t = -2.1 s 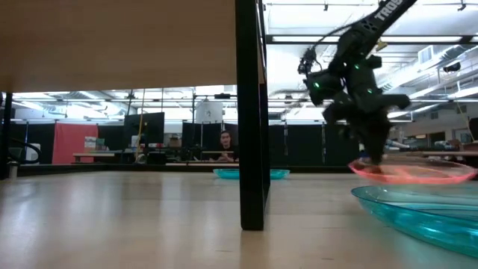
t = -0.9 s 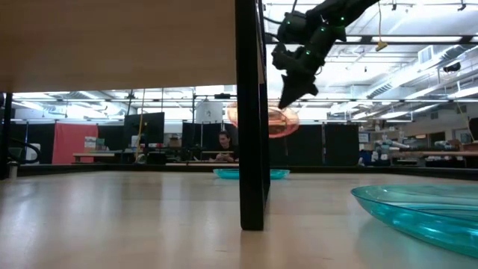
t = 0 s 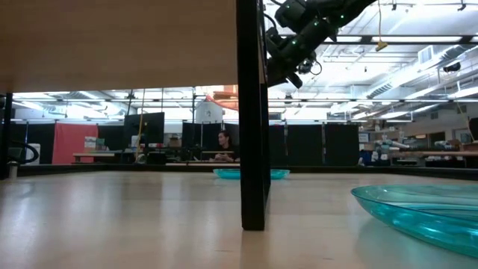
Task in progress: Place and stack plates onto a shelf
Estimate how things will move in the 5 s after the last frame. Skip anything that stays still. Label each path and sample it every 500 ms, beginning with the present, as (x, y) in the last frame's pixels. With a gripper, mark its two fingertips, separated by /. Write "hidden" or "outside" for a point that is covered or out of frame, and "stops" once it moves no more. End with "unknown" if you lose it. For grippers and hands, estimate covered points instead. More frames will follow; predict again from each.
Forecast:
translucent pink plate: (239, 98) (234, 89) (233, 89) (232, 88) (230, 90) (227, 93) (221, 84) (215, 74) hidden hidden hidden
robot's left gripper: (196, 92)/(205, 89) (198, 91)/(204, 89) (200, 91)/(202, 90) (200, 90)/(201, 90) (200, 91)/(201, 90) (199, 91)/(200, 91) (195, 95)/(195, 94) (190, 73)/(190, 73) (156, 19)/(156, 18) outside outside
robot's right gripper: (256, 88)/(257, 88) (253, 83)/(253, 83) (254, 84)/(254, 84) (254, 84)/(254, 84) (252, 82)/(253, 83) (251, 83)/(255, 86) (265, 97)/(270, 101) (277, 106)/(282, 109) stops

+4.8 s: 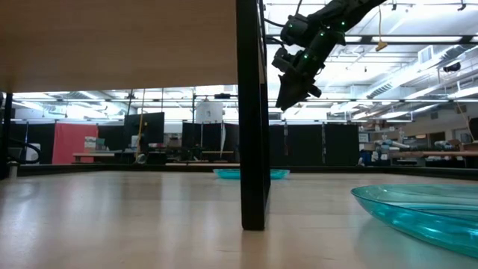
robot's left gripper: outside outside outside outside outside outside outside outside/(2, 16) (90, 44)/(92, 31) (103, 36)/(106, 21) (103, 36)/(106, 21)
robot's right gripper: (277, 106)/(282, 109) (277, 106)/(282, 109) (277, 106)/(282, 109) (277, 106)/(282, 109) (277, 106)/(282, 109) (277, 106)/(282, 109) (277, 106)/(282, 109) (277, 106)/(282, 109) (275, 105)/(280, 108) (273, 117)/(278, 121) (275, 134)/(280, 138)

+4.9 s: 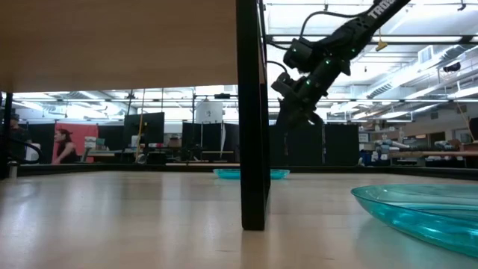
translucent teal plate: (252, 174) (252, 174) (251, 174) (250, 174) (249, 174) (250, 168) (251, 157) (249, 125) (242, 63) hidden hidden
robot's right gripper: (275, 131)/(280, 134) (278, 147)/(283, 151) (279, 150)/(284, 153) (275, 171)/(281, 174) (271, 172)/(276, 175) (273, 174)/(274, 174) (274, 168)/(274, 168) (272, 121)/(272, 121) (270, 66)/(271, 66) outside outside

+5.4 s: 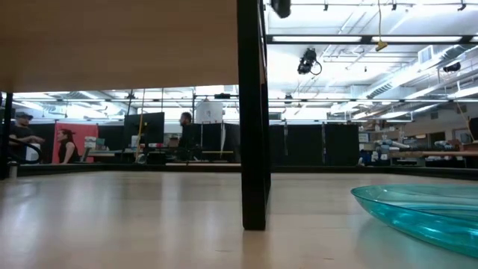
robot's left gripper: (106, 38)/(109, 25) (106, 38)/(109, 25) (106, 38)/(109, 25) (107, 38)/(109, 25) (107, 38)/(109, 24) (107, 38)/(109, 24) (107, 38)/(109, 24) (115, 38)/(117, 26) (140, 32)/(141, 19) (155, 55)/(158, 46) (162, 57)/(166, 48)
robot's right gripper: outside (204, 8)/(204, 8) (199, 23)/(199, 23) (197, 21)/(198, 24) (197, 18)/(199, 27) (195, 12)/(200, 32) (196, 10)/(201, 31) outside/(243, 20) outside/(347, 8) outside/(458, 74) outside

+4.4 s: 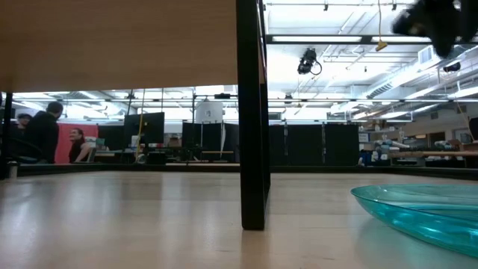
translucent pink plate: hidden hidden hidden hidden hidden hidden hidden hidden hidden (475, 120) (427, 118)
robot's left gripper: (151, 52)/(154, 42) (162, 57)/(166, 48) stops
robot's right gripper: (470, 41)/(446, 58) outside outside outside outside outside outside outside outside outside (424, 89)/(423, 89)

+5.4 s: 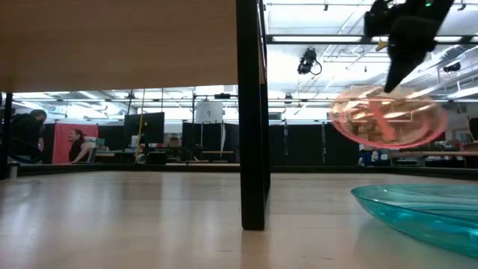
translucent pink plate: (388, 117) (314, 102) (260, 97) (234, 88) hidden hidden hidden hidden hidden hidden hidden
robot's left gripper: (166, 54)/(170, 44) (173, 49)/(177, 38) (174, 49)/(178, 38) (176, 50)/(183, 44) (175, 47)/(184, 43) (174, 47)/(185, 43) (176, 56)/(187, 52) (182, 63)/(190, 60) (184, 62)/(187, 61) stops
robot's right gripper: (388, 93)/(388, 93) (334, 87)/(334, 87) (287, 83)/(287, 83) (263, 80)/(264, 80) (252, 63)/(252, 64) (250, 58)/(250, 58) stops

